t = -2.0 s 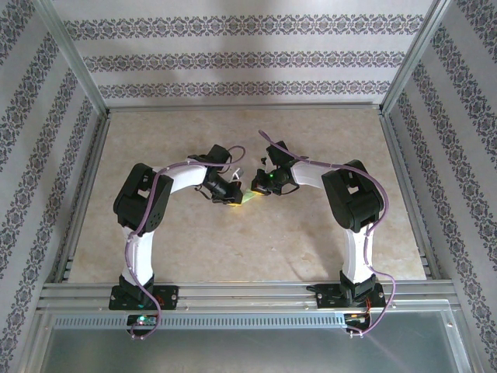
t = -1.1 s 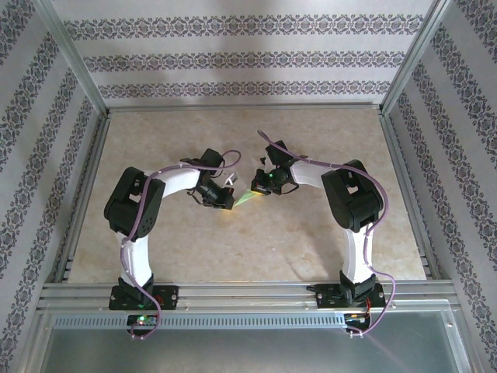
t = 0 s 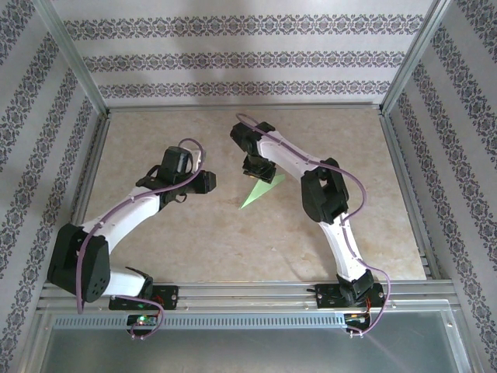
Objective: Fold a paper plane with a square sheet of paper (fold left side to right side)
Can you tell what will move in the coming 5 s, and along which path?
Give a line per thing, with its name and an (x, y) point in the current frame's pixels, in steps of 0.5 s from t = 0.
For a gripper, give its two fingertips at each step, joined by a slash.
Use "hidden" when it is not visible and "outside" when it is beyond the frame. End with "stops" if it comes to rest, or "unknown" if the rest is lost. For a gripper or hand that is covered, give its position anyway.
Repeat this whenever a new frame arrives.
green paper plane: (263, 186) (263, 186) (263, 186) (264, 182) (265, 177) (253, 178) (232, 183) (233, 186) stops
robot's left gripper: (208, 180)/(215, 180) (207, 183)/(214, 183) (208, 186)/(214, 186) (208, 184)/(215, 185) (208, 185)/(214, 185) (198, 173)/(204, 170) (197, 177)/(203, 174) (209, 190)/(216, 186) (217, 183)/(225, 179) (222, 187)/(228, 183) (226, 183)/(227, 183)
robot's right gripper: (256, 177)/(267, 181) (260, 183)/(270, 187) (256, 177)/(267, 182) (258, 180)/(267, 184) (266, 184)/(266, 184) (251, 171)/(252, 171) (232, 180)/(232, 180) (244, 184)/(244, 185) (244, 184)/(244, 184) (244, 185)/(245, 185) (245, 182)/(253, 186)

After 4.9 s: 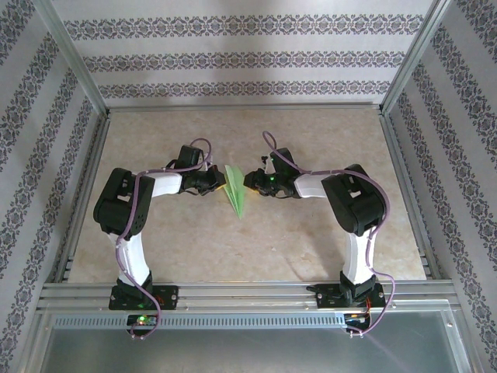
green paper plane: (235, 187) (238, 188) (239, 188) (239, 188) (240, 188) (241, 188) (242, 188) (249, 169) (255, 155) (256, 157) (257, 159)
robot's left gripper: (226, 183)/(227, 183) (229, 182)/(229, 182) (229, 182)/(229, 182) (230, 183)/(230, 183) (231, 182)/(231, 182) (231, 182)/(231, 182) (227, 179)/(231, 177) (193, 167)/(205, 163) (183, 181)/(196, 177) stops
robot's right gripper: (244, 184)/(249, 187) (236, 180)/(248, 182) (232, 192)/(245, 194) (232, 193)/(243, 193) (238, 195)/(245, 194) (237, 197)/(242, 197) (243, 197)/(244, 196) (250, 161)/(251, 161) (256, 161)/(257, 161) (257, 166)/(259, 166) (254, 166)/(263, 166)

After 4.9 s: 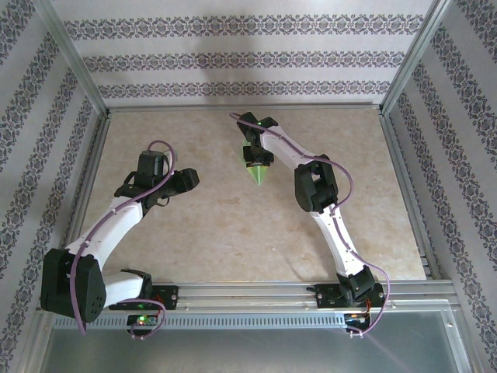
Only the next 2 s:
robot's left gripper: (184, 182)/(197, 178) (181, 175)/(193, 171) (143, 171)/(168, 161) (121, 186)/(149, 178) (136, 179)/(163, 175)
robot's right gripper: (254, 166)/(263, 166) (254, 162)/(267, 161) (280, 153)/(302, 153) (335, 178)/(362, 184) (327, 167)/(353, 170)

